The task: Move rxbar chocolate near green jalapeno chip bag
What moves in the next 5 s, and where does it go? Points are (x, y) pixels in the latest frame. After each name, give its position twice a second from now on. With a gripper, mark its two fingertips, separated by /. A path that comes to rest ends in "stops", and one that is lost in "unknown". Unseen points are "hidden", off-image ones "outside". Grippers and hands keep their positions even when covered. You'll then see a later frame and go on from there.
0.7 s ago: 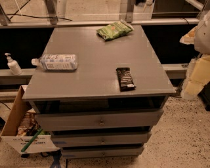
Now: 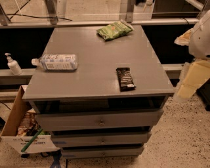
black rxbar chocolate bar: (126, 79) (126, 79) (126, 79) (126, 79) (126, 79) (126, 79) (126, 79) (126, 79) (126, 79) (128, 77) (132, 74)
robot gripper with yellow fingers: (178, 99)/(176, 42) (161, 96)/(162, 44) (144, 93)/(149, 47) (133, 89)/(142, 49) (135, 88)/(144, 52) (134, 90)/(144, 57) (131, 92)/(141, 60) (127, 92)/(136, 63) (122, 91)/(130, 66) (124, 86)/(127, 70) (127, 81)/(129, 71)

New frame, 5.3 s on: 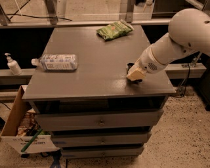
black rxbar chocolate bar: (135, 73) (134, 69) (134, 65) (133, 60) (132, 50) (131, 41) (129, 31) (125, 31) (121, 32) (120, 35) (119, 37)
robot gripper with yellow fingers: (129, 78)/(130, 72) (129, 72)/(129, 67) (129, 66)/(128, 62) (128, 59)/(127, 56) (128, 49)/(127, 46) (127, 39)/(126, 36) (125, 30)/(125, 27) (122, 29)/(121, 26) (118, 31)/(117, 28) (117, 35)/(116, 32) (116, 39)/(116, 36)

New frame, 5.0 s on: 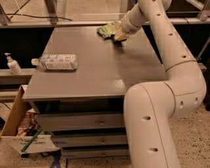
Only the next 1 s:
black rxbar chocolate bar: (119, 37) (119, 39) (119, 42)
robot gripper with yellow fingers: (116, 39)/(116, 36) (117, 42)/(116, 33) (118, 49)/(115, 23)

